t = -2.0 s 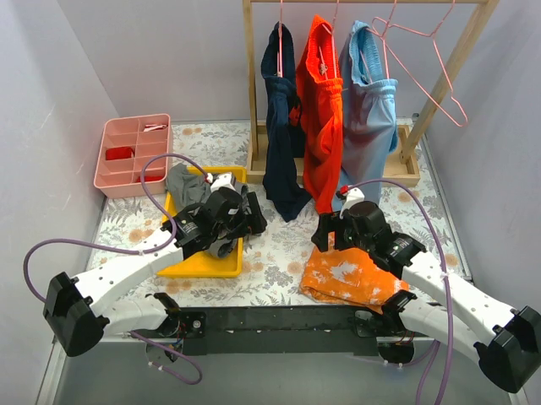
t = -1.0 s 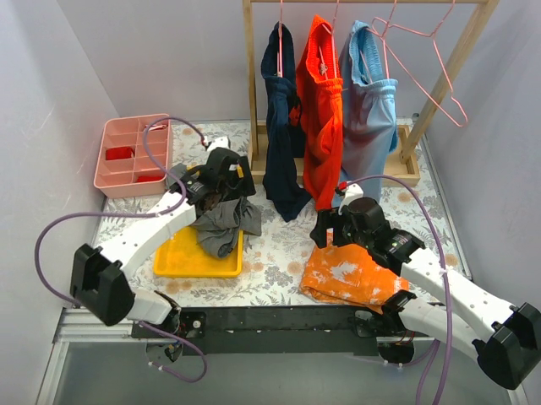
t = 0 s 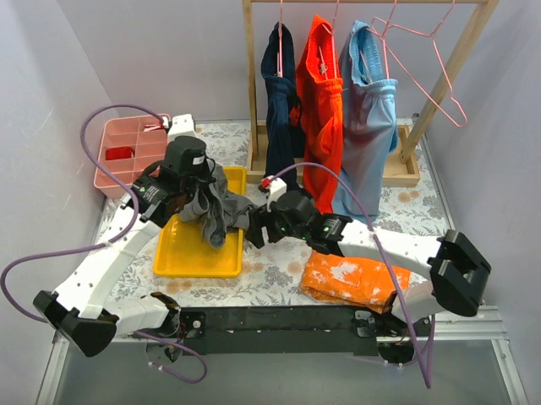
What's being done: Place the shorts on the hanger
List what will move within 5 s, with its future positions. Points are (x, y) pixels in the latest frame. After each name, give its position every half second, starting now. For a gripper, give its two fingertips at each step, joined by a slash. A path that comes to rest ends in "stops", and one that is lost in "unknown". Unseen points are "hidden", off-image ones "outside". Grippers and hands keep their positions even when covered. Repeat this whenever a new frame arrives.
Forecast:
grey shorts: (215, 205) (213, 205) (218, 199) (252, 191) (244, 206) (242, 205) (242, 205) (243, 205) (270, 177) (312, 193) (310, 222)
robot's left gripper: (203, 168)/(206, 167) (200, 167)/(202, 166) (194, 164)/(196, 163) (235, 182)/(237, 182) (234, 234)/(253, 231) (228, 258)/(244, 254) (223, 257)/(233, 253) (221, 247)/(225, 246) (236, 147)/(239, 147) (235, 146)/(237, 146) (250, 213)/(251, 213)
robot's right gripper: (245, 235)/(264, 223) (220, 234)/(236, 226) (244, 198)/(244, 198) (284, 152)/(284, 152) (294, 178)/(294, 178) (292, 179)/(292, 179) (294, 180)/(294, 180) (304, 177)/(304, 177) (338, 143)/(338, 143) (347, 150)/(347, 150) (324, 216)/(335, 214)

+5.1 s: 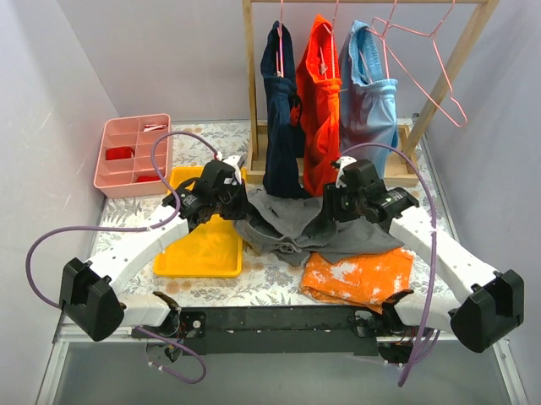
pink wire hanger: (425, 61) (425, 61) (425, 61) (425, 61) (424, 61) (424, 61) (431, 62) (435, 62) (438, 60) (444, 62) (442, 91)
robot's right gripper: (321, 216)/(334, 213) (348, 112)/(373, 108) (432, 70)/(462, 75) (436, 78)/(463, 82) (428, 87)/(451, 89) (417, 94)/(433, 95) (423, 95)/(428, 95) (432, 90)/(432, 90) (433, 87)/(433, 87) (438, 89)/(438, 89) (444, 124)/(444, 124)

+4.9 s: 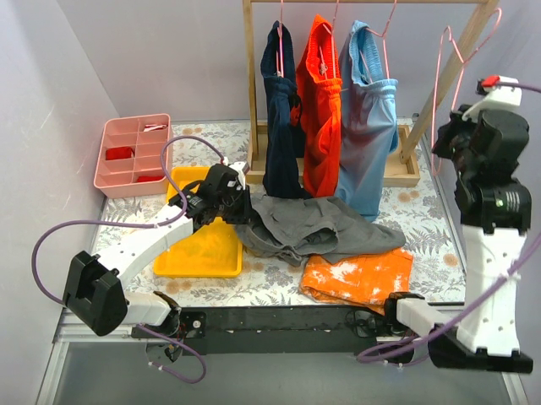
pink wire hanger: (453, 84) (412, 108) (306, 150) (313, 188) (308, 217) (297, 218) (286, 222) (279, 224) stops
robot's left gripper: (253, 219)/(256, 219) (247, 215)/(250, 215) (240, 212)/(243, 212) (232, 210)/(235, 210) (232, 209)/(235, 208) (231, 209)/(234, 208) (237, 212)/(242, 212) (240, 211)/(255, 213) (263, 198)/(280, 206) (276, 197)/(280, 199) (269, 194)/(271, 195)
robot's right gripper: (444, 128)/(444, 128) (420, 161)/(420, 161) (335, 181)/(335, 181) (346, 219)/(346, 219) (336, 238)/(336, 238) (327, 236)/(327, 236) (308, 243)/(308, 243) (299, 247)/(299, 247) (295, 247)/(295, 247) (296, 247)/(296, 247) (311, 230)/(326, 222)

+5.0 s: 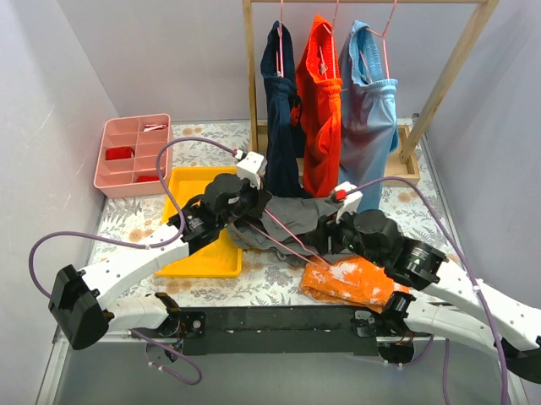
grey shorts: (309, 229) (309, 229) (306, 228) (301, 225) (300, 223) (302, 220) (291, 202) (284, 193) (281, 205) (273, 208) (269, 208)
pink wire hanger: (276, 221) (274, 220) (269, 211) (267, 204) (267, 199) (267, 195) (265, 172) (262, 163) (268, 180) (260, 184) (254, 184)
robot's left gripper: (270, 194)/(272, 195) (266, 192)/(268, 193) (261, 182)/(263, 183) (254, 171)/(256, 172) (250, 167)/(252, 167) (245, 161)/(247, 161) (244, 134)/(247, 134) (236, 115)/(239, 115) (250, 148)/(253, 148) (240, 148)/(243, 148) (240, 148)/(243, 148)
robot's right gripper: (307, 234)/(322, 224) (317, 245)/(332, 239) (328, 231)/(328, 231) (327, 222)/(327, 222) (330, 226)/(330, 226) (320, 213)/(320, 213) (316, 184)/(316, 184) (335, 172)/(335, 172) (318, 197)/(318, 197) (298, 211)/(298, 211) (279, 210)/(279, 210)

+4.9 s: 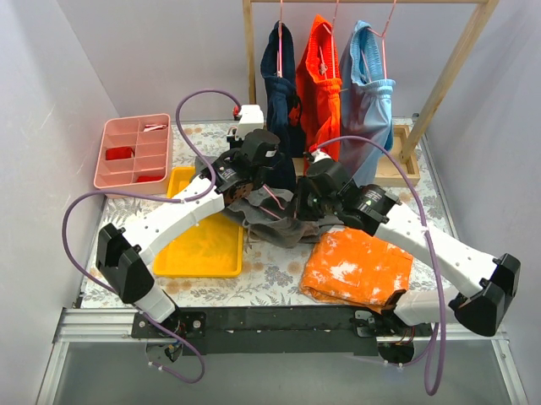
grey shorts: (269, 208) (269, 207) (283, 189) (292, 183) (289, 200) (284, 219) (285, 232) (288, 236) (289, 236) (291, 236) (295, 237)
pink wire hanger: (254, 185) (254, 180) (254, 151) (263, 137) (269, 162) (268, 190) (269, 204) (272, 208) (274, 208) (284, 205) (301, 200)
robot's left gripper: (240, 149)/(242, 149) (243, 148)/(246, 148) (246, 119)/(249, 119) (257, 88)/(260, 89) (273, 133)/(276, 134) (279, 157)/(281, 159) (285, 174)/(287, 176) (287, 175)/(289, 177) (291, 175)/(293, 177) (295, 175)/(297, 176) (299, 157)/(321, 175)
robot's right gripper: (286, 211)/(286, 211) (275, 213)/(275, 213) (289, 165)/(289, 165) (322, 127)/(322, 127) (312, 166)/(313, 166) (334, 198)/(357, 183) (320, 224)/(334, 204) (327, 231)/(340, 209) (316, 238)/(324, 219) (316, 241)/(319, 236) (332, 242)/(332, 242)

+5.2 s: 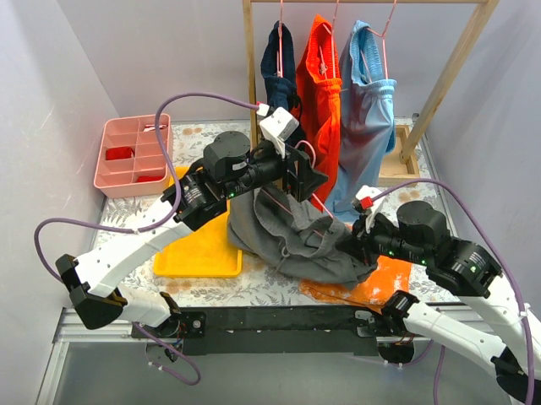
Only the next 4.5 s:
grey shorts: (296, 237) (305, 236) (316, 239) (368, 212) (416, 197) (455, 192) (482, 192) (491, 193) (484, 196) (455, 196)
pink wire hanger: (309, 198) (315, 202) (336, 202) (415, 182) (482, 174) (521, 168) (534, 165) (538, 167) (529, 170) (495, 162)
robot's left gripper: (302, 153)/(327, 174) (286, 139)/(319, 152) (252, 128)/(279, 131) (262, 139)/(282, 139) (292, 159)/(313, 161) stops
robot's right gripper: (337, 244)/(337, 244) (351, 248)/(351, 248) (369, 256)/(369, 256) (421, 250)/(421, 250) (465, 247)/(465, 247) (510, 249)/(510, 249) (539, 256)/(539, 256) outside (539, 250)/(539, 250) (469, 222)/(469, 222)

